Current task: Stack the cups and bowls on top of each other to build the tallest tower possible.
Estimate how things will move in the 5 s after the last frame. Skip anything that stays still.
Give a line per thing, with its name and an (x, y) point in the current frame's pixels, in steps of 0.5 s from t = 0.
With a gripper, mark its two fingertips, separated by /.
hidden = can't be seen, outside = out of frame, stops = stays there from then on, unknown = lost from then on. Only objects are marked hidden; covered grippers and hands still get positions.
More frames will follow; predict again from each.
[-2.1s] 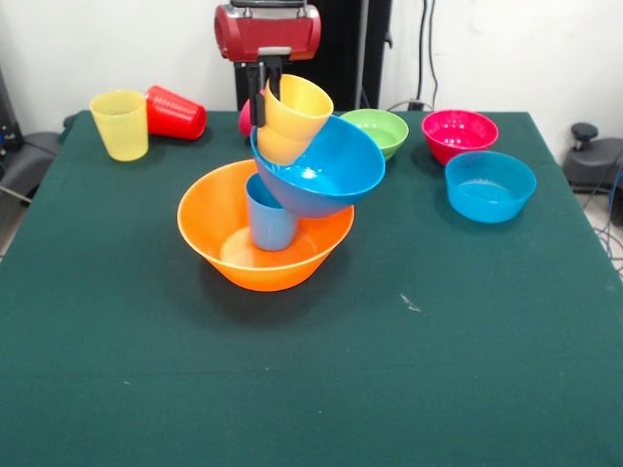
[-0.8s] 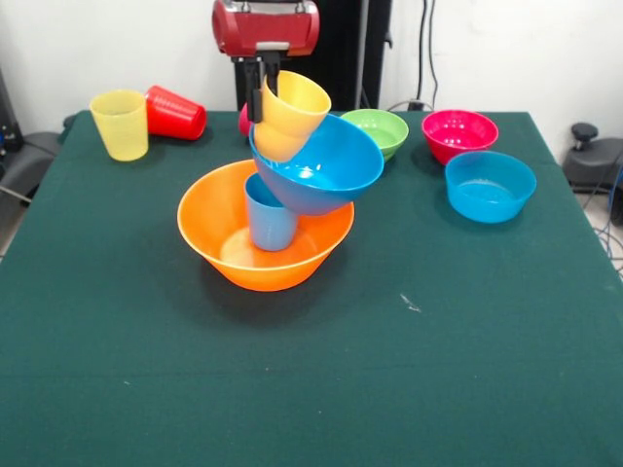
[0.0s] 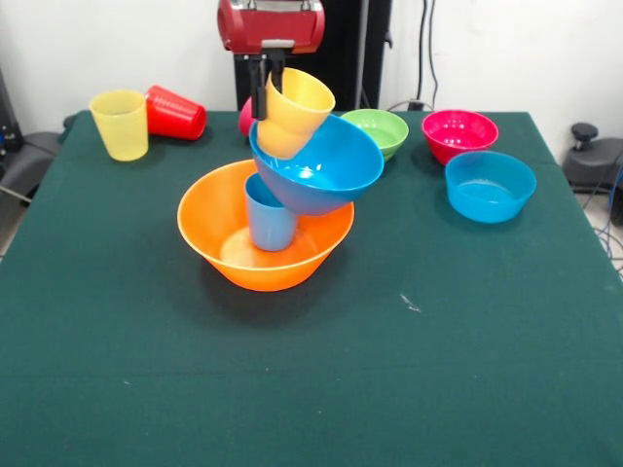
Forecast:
opaque yellow cup: (293, 112) (293, 125) (291, 120) (287, 113) (290, 121) (340, 169) (312, 190) stops
gripper: (272, 118)/(272, 118) (290, 117)/(255, 119) (286, 116)/(251, 118) (272, 108)/(235, 109) (255, 88)/(216, 87) (249, 75)/(209, 72) (255, 67)/(214, 64) (246, 40)/(202, 35) (233, 0)/outside outside (310, 37)/(267, 39)

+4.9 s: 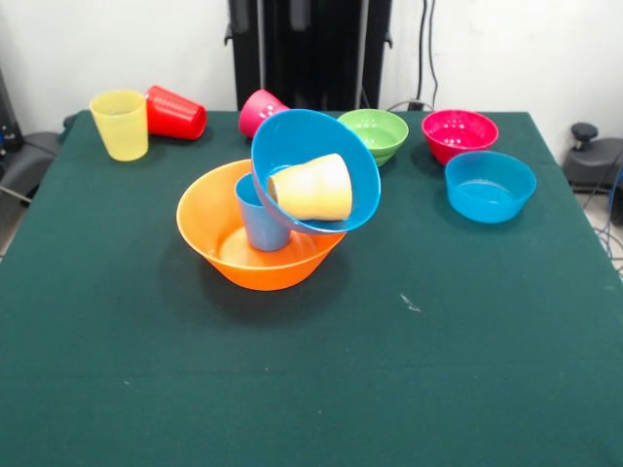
gripper: (295, 27)/(251, 28) (341, 62)/(302, 66) (345, 76)/(307, 81) (330, 83)/(294, 87) (315, 83)/(279, 84) (344, 69)/(310, 68) (364, 60)/(330, 57) (367, 62)/(333, 58) (379, 73)/(347, 69) (375, 85)/(344, 80) (373, 92)/(343, 87)

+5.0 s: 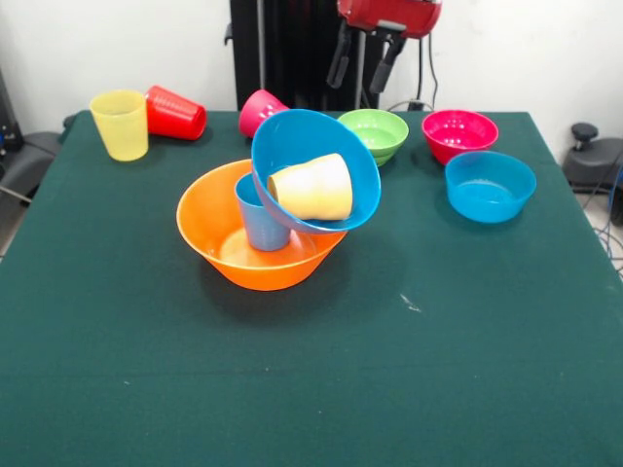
gripper: (373, 92)/(343, 87) (381, 105)/(347, 101) (407, 108)/(373, 106) (424, 91)/(390, 88) (465, 69)/(431, 67) (511, 74)/(478, 74) (510, 89)/(478, 89) (494, 92)/(461, 90) (472, 94)/(440, 90) (464, 98)/(432, 94) (464, 99)/(433, 96)

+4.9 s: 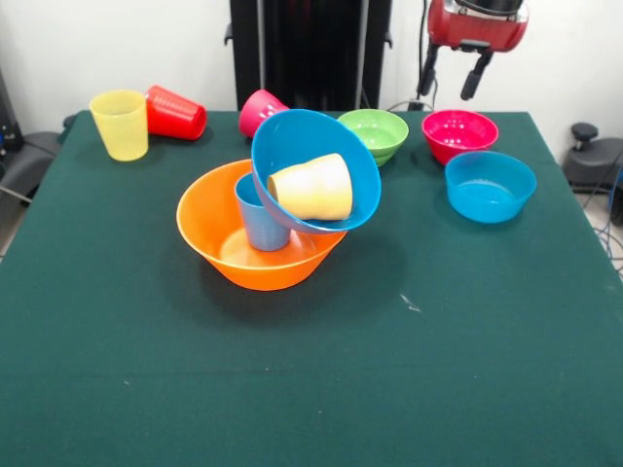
gripper: (463, 99)/(431, 95) (471, 103)/(439, 99) (489, 112)/(457, 109) (501, 121)/(469, 118) (499, 126)/(467, 123) (494, 132)/(462, 128) (489, 132)/(457, 128) (489, 133)/(457, 128) (497, 143)/(464, 139) (495, 152)/(461, 148) (493, 152)/(459, 148)

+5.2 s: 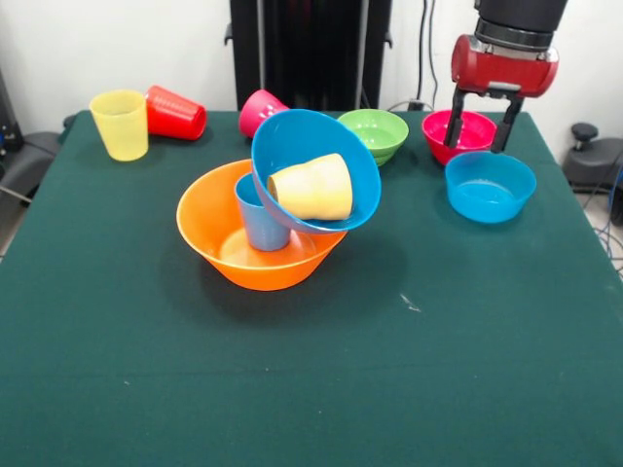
gripper: (492, 153)/(458, 149) (480, 162)/(447, 158) (468, 169)/(436, 165) (461, 169)/(430, 164) (448, 175)/(417, 170) (433, 175)/(404, 169) (433, 169)/(405, 163) (435, 158)/(405, 152) (437, 155)/(408, 148) (440, 157)/(411, 151) (448, 161)/(419, 155)

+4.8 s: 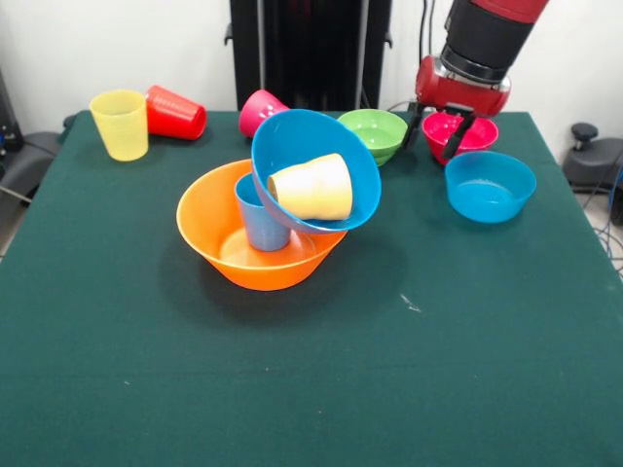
gripper: (442, 159)/(413, 153) (462, 165)/(434, 159) (482, 172)/(455, 166) (480, 178)/(452, 171) (478, 180)/(450, 173) (476, 185)/(447, 179) (473, 190)/(444, 183) (476, 190)/(447, 184) (480, 194)/(451, 188) (474, 198)/(445, 192) (466, 200)/(438, 194)

